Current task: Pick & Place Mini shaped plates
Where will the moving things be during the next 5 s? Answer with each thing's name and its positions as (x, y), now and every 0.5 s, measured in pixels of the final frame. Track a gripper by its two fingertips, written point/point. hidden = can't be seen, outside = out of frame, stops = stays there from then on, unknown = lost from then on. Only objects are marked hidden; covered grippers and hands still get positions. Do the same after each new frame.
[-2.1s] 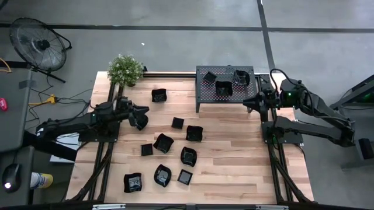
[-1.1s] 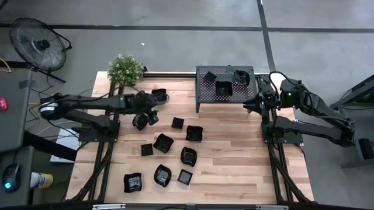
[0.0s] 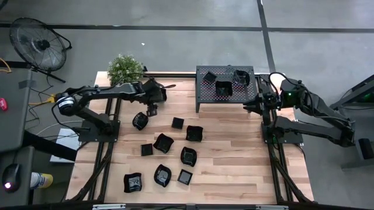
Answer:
black wavy mini plate: (159, 95) (159, 95) (159, 95) (159, 95) (159, 94) (162, 93) (171, 94) (178, 93) (182, 91) (182, 88) (182, 88)
robot's left gripper: (157, 98)/(158, 105) (158, 99)/(159, 106) (157, 99)/(158, 105) (157, 100)/(157, 103) (157, 101)/(157, 101) (160, 99)/(160, 99) (172, 102)/(172, 102) (176, 110)/(176, 110) (175, 93)/(175, 93) stops
robot's right gripper: (243, 107)/(242, 105) (243, 107)/(242, 104) (243, 107)/(242, 105) (243, 107)/(242, 105) (243, 107)/(242, 105) (242, 106)/(242, 104) (238, 108)/(239, 106) (229, 102)/(229, 100) (207, 91)/(209, 88) (194, 88)/(196, 85) (190, 88)/(194, 83)

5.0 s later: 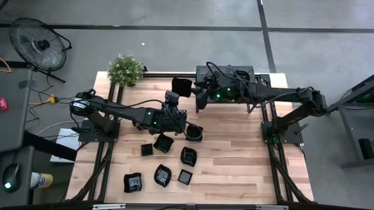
black wavy mini plate: (182, 88) (182, 88) (182, 88) (182, 87) (186, 86) (189, 84) (206, 75) (228, 75) (228, 81) (225, 83) (224, 85)
robot's left gripper: (177, 92)/(177, 92) (178, 93)/(178, 93) (178, 93)/(178, 93) (178, 93)/(178, 93) (184, 94)/(183, 98) (184, 91)/(183, 95) (170, 78)/(172, 84) (164, 82)/(167, 88) (164, 88)/(168, 94) (159, 88)/(162, 94) (157, 89)/(159, 96)
robot's right gripper: (190, 88)/(194, 83) (186, 90)/(189, 85) (187, 86)/(189, 84) (188, 85)/(188, 85) (188, 86)/(188, 86) (191, 81)/(191, 81) (212, 68)/(212, 68) (231, 73)/(231, 73) (233, 80)/(233, 80) (230, 83)/(230, 83) (229, 85)/(229, 85)

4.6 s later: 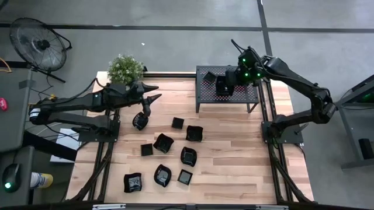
robot's left gripper: (159, 87)/(161, 94) (157, 90)/(159, 97) (157, 91)/(159, 98) (157, 91)/(159, 98) (157, 94)/(159, 100) (157, 110)/(159, 115) (158, 124)/(162, 126) (155, 134)/(160, 137) (156, 139)/(161, 141) stops
robot's right gripper: (230, 84)/(230, 84) (230, 85)/(230, 85) (230, 84)/(230, 84) (229, 84)/(231, 84) (236, 81)/(238, 81) (247, 90)/(248, 89) (248, 105)/(249, 104) (244, 113)/(245, 112) (243, 114)/(244, 112) stops

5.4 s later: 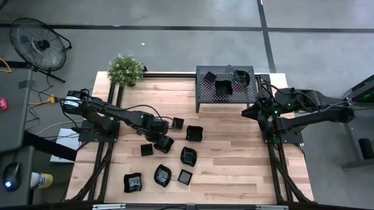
black wavy mini plate: (164, 143) (172, 136) (181, 112) (187, 88) (192, 82) (196, 82) (198, 82) (200, 82) (201, 83) stops
robot's left gripper: (159, 142)/(159, 142) (163, 138)/(163, 138) (177, 107)/(177, 107) (176, 83)/(176, 83) (184, 79)/(184, 79) (188, 78)/(188, 78) (190, 79)/(190, 79) (193, 82)/(193, 82) (196, 85)/(197, 87) (195, 83)/(199, 92) (194, 84)/(198, 92)
robot's right gripper: (241, 115)/(242, 113) (241, 114)/(241, 112) (233, 103)/(234, 101) (213, 92)/(214, 90) (201, 89)/(206, 83) (201, 87)/(205, 81) (202, 86)/(204, 83) (204, 83)/(204, 83) stops

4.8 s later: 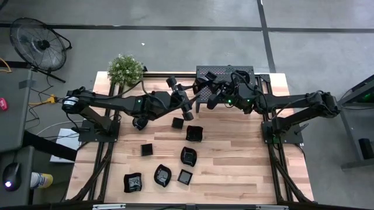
black wavy mini plate: (201, 86) (200, 85) (203, 83) (213, 81) (223, 78) (229, 76) (230, 77) (227, 79) (226, 82) (225, 85) (224, 87)
robot's left gripper: (195, 85)/(199, 93) (193, 83)/(198, 92) (192, 82)/(197, 91) (191, 84)/(196, 92) (182, 81)/(186, 90) (182, 89)/(185, 97) (177, 93)/(180, 101) (163, 90)/(165, 97) (154, 92)/(156, 98) stops
robot's right gripper: (204, 83)/(204, 83) (205, 82)/(205, 82) (207, 81)/(207, 81) (210, 80)/(210, 80) (228, 76)/(228, 76) (235, 72)/(235, 72) (233, 73)/(233, 73) (231, 78)/(231, 78) (230, 83)/(230, 83) stops

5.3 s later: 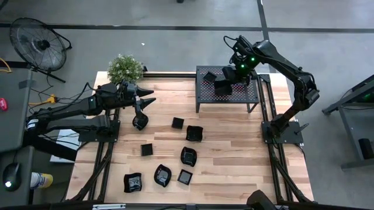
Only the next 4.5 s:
robot's left gripper: (154, 92)/(156, 98) (154, 92)/(156, 98) (157, 95)/(158, 101) (160, 100)/(161, 106) (162, 106)/(163, 112) (166, 122)/(168, 127) (166, 125)/(168, 132) (163, 130)/(163, 137) stops
robot's right gripper: (229, 84)/(230, 84) (233, 80)/(235, 80) (239, 83)/(240, 83) (233, 98)/(235, 97) (225, 113)/(227, 112) (208, 133)/(211, 131) (199, 140)/(202, 140) (204, 140)/(206, 140) (197, 134)/(204, 133) (197, 134)/(203, 133)

